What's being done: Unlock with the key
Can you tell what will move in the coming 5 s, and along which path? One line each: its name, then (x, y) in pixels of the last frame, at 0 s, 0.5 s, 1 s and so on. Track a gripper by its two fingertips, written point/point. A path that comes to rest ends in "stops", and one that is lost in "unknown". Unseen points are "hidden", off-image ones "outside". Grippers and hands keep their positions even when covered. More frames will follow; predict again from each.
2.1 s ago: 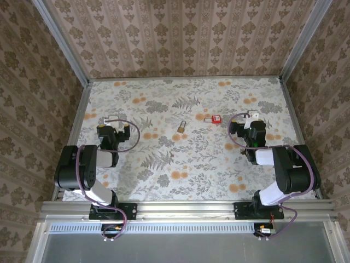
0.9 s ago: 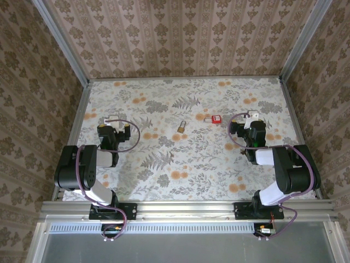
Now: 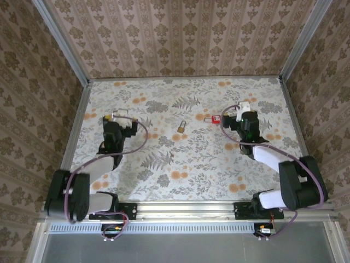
red padlock: (214, 119) (214, 119) (214, 119) (214, 119) (214, 119) (214, 119) (214, 120) (214, 120) (214, 120) (210, 137) (202, 153)
robot's left gripper: (111, 116)/(131, 118) (90, 96)/(110, 88) (126, 93)/(141, 87) (160, 107)/(173, 105) (171, 119)/(185, 121) (167, 117)/(182, 120) (166, 117)/(181, 120) (165, 117)/(181, 120) (165, 116)/(180, 119) (165, 115)/(180, 119) (157, 112)/(175, 114)
robot's right gripper: (227, 114)/(247, 112) (241, 108)/(259, 115) (242, 123)/(252, 128) (242, 134)/(246, 136) (239, 144)/(244, 145) (216, 120)/(230, 122) (211, 116)/(224, 116) (213, 118)/(223, 118) (213, 120)/(221, 120) (210, 136)/(218, 135) (199, 155)/(210, 155)

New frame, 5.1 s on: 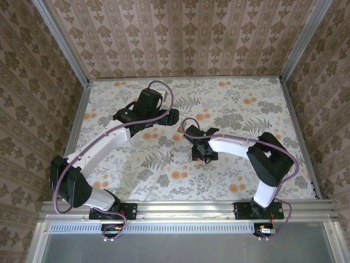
metal key: hidden (244, 152) (244, 152) hidden hidden hidden hidden hidden hidden (200, 131) (195, 132)
robot's left gripper: (158, 113)/(175, 115) (161, 114)/(179, 118) (173, 121)/(190, 127) (174, 121)/(190, 127) (174, 121)/(190, 127) (174, 121)/(190, 127) (170, 115)/(186, 124) (172, 131)/(187, 141) (173, 135)/(185, 145) (176, 131)/(188, 143) (185, 128)/(196, 139)
robot's right gripper: (198, 156)/(211, 156) (222, 138)/(233, 142) (240, 149)/(243, 150) (239, 151)/(243, 153) (240, 151)/(242, 152) (241, 150)/(241, 150) (235, 139)/(236, 139) (220, 129)/(220, 129) (212, 128)/(212, 128) (204, 129)/(204, 129) (198, 130)/(198, 130)

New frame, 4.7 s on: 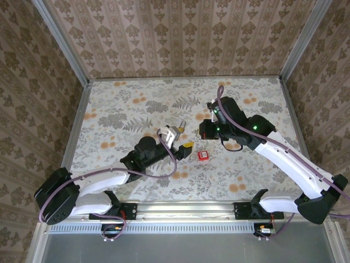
metal key: (197, 131) (194, 133) (193, 132) (191, 130) (190, 130) (189, 132) (190, 134) (190, 134) (195, 134) (207, 133) hidden
robot's left gripper: (181, 131)/(192, 142) (187, 127)/(196, 137) (191, 131)/(193, 133) (193, 134)/(193, 134) (189, 134)/(189, 134) (191, 139)/(191, 139) (192, 139)/(193, 140) (193, 141)/(193, 141) (192, 136)/(193, 141) (181, 125)/(189, 133) (193, 133)/(202, 145)
robot's right gripper: (201, 130)/(201, 130) (197, 131)/(197, 131) (196, 132)/(196, 132) (194, 131)/(197, 131) (197, 130)/(208, 127) (190, 133)/(194, 129) (188, 135)/(190, 132) (189, 133)/(190, 133) (189, 133)/(189, 133) (203, 123)/(203, 123) (225, 126)/(226, 126)

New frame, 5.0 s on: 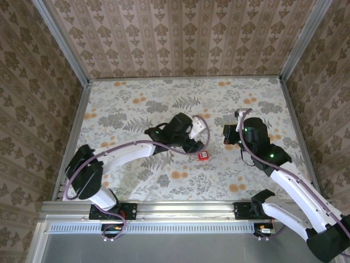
red padlock: (201, 156) (201, 156) (201, 156) (201, 156) (201, 156) (198, 153) (197, 147) (196, 140) (196, 137) stops
metal key: hidden hidden hidden hidden hidden hidden hidden (214, 129) (209, 130) (207, 131) (206, 132)
robot's left gripper: (193, 132)/(202, 144) (200, 146)/(205, 160) (201, 147)/(205, 159) (199, 152)/(203, 161) (200, 154)/(202, 160) (197, 150)/(200, 157) (196, 138)/(200, 145) (195, 133)/(200, 141) stops
robot's right gripper: (225, 126)/(225, 126) (236, 129)/(236, 129) (238, 130)/(239, 130) (239, 130)/(239, 130) (239, 130)/(239, 130) (238, 130)/(238, 130) (233, 123)/(233, 124) (220, 124)/(220, 124) (213, 123)/(214, 123) (212, 124)/(212, 124) (209, 126)/(210, 126)

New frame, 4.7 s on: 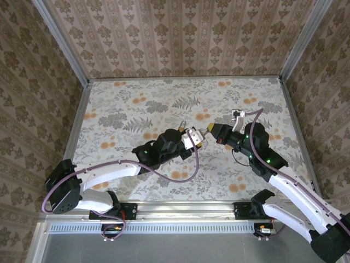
red padlock: (195, 135) (196, 136) (196, 136) (197, 136) (197, 137) (198, 138) (199, 138) (198, 139) (198, 140) (199, 141) (201, 140)

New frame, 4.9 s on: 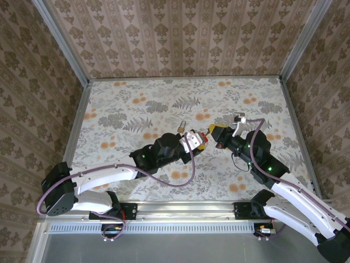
metal key: (208, 133) (210, 132) (213, 131) (214, 131) (212, 131) (212, 132) (211, 133) (210, 133) (208, 132) (204, 131) (200, 130)
robot's right gripper: (211, 126)/(211, 126) (214, 125)/(214, 125) (219, 122)/(219, 122) (219, 123)/(219, 123) (216, 124)/(216, 124) (215, 124)/(216, 124) (215, 127)/(215, 127) (213, 128)/(213, 128) (210, 125)/(211, 125) (206, 127)/(206, 127) (200, 125)/(201, 125)

